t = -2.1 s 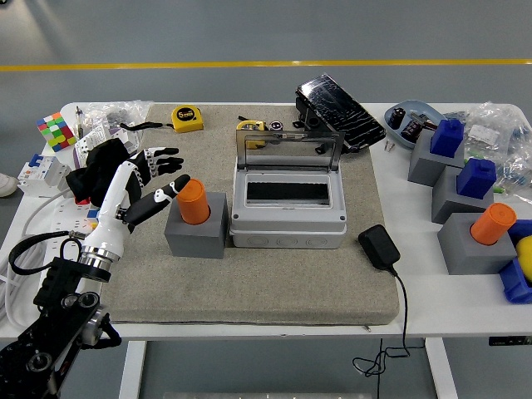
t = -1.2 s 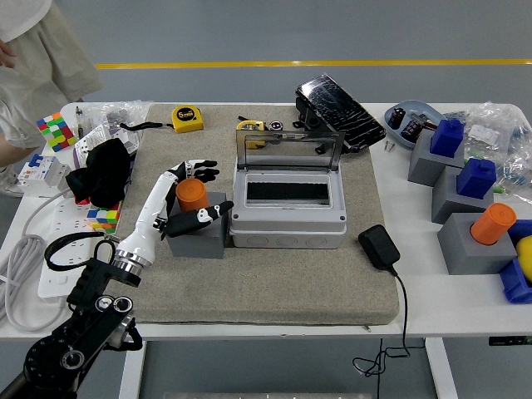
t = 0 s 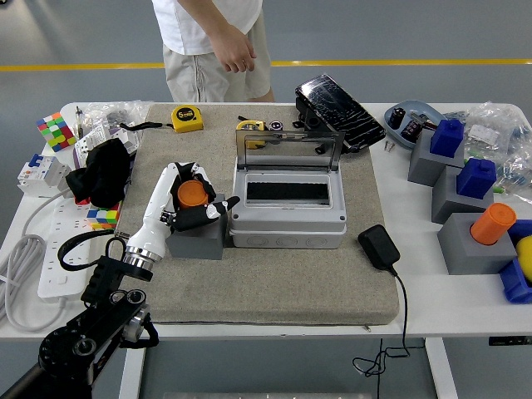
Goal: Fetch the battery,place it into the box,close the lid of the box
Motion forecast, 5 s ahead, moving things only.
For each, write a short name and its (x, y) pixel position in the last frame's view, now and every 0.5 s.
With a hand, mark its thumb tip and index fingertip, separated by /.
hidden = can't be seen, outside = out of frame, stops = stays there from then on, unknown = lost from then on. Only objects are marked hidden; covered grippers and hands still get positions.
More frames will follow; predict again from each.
orange cylindrical battery: (194, 199) (220, 190) (269, 188) (292, 189) (276, 189) (261, 193) (260, 193) (263, 193) (269, 193) (297, 196) (305, 194)
white and black robot hand: (239, 199)/(214, 197) (266, 195)/(240, 191) (311, 209)/(287, 195) (323, 217)/(315, 194) (320, 214)/(327, 180) (325, 211)/(337, 169) (304, 206)/(306, 162) (268, 211)/(261, 170) (272, 229)/(265, 191) (331, 238)/(325, 195) (327, 196)/(322, 145)
human hand on the left: (255, 57)/(252, 70) (219, 47)/(214, 51) outside outside outside outside outside outside outside outside outside

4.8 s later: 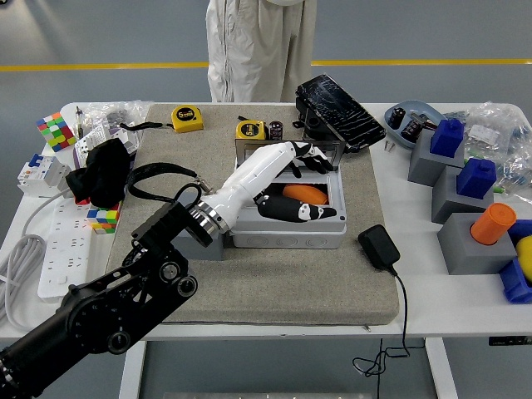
orange cylindrical battery: (305, 195) (305, 193) (305, 193) (308, 195) (307, 195) (303, 193) (280, 192) (275, 192) stops
tinted transparent box lid: (289, 155) (289, 155) (289, 157) (293, 168) (291, 185) (285, 187) (287, 188) (293, 187) (296, 187) (294, 187) (291, 186)
white and black robot hand: (336, 212)/(332, 169) (313, 171)/(307, 111) (308, 191)/(299, 136) (313, 214)/(305, 162) (314, 217)/(305, 168) (274, 207)/(259, 169) (245, 204)/(228, 174) (222, 190)/(204, 161) (210, 183)/(191, 155) stops
human hand on the right: outside outside (335, 11)/(338, 18) (265, 96)/(271, 122) (318, 139)/(347, 170) (321, 154)/(345, 186) (311, 157)/(341, 184) (314, 157)/(347, 181) (317, 156)/(349, 180) (315, 156)/(347, 180) (312, 156)/(344, 177)

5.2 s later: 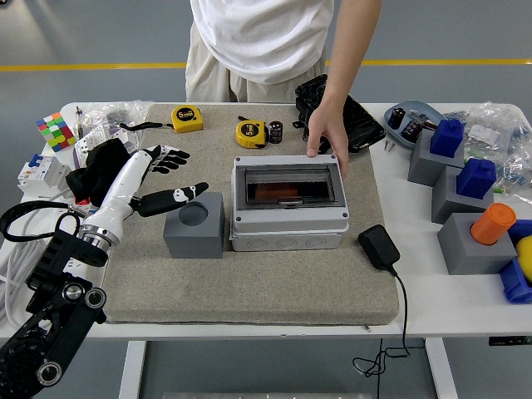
human hand on the right: (311, 155)/(343, 176) (312, 155)/(343, 179) (315, 155)/(340, 182) (312, 144)/(330, 170) (229, 81)/(249, 102) (33, 37)/(45, 37) outside outside outside outside outside

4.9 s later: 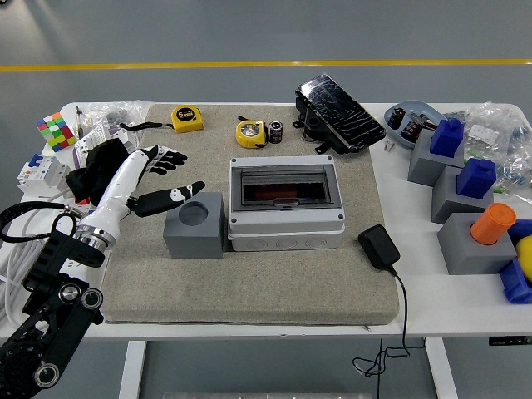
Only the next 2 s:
white and black robot hand: (205, 184)/(187, 157) (200, 179)/(183, 153) (197, 177)/(179, 150) (200, 174)/(182, 146) (200, 169)/(183, 139)

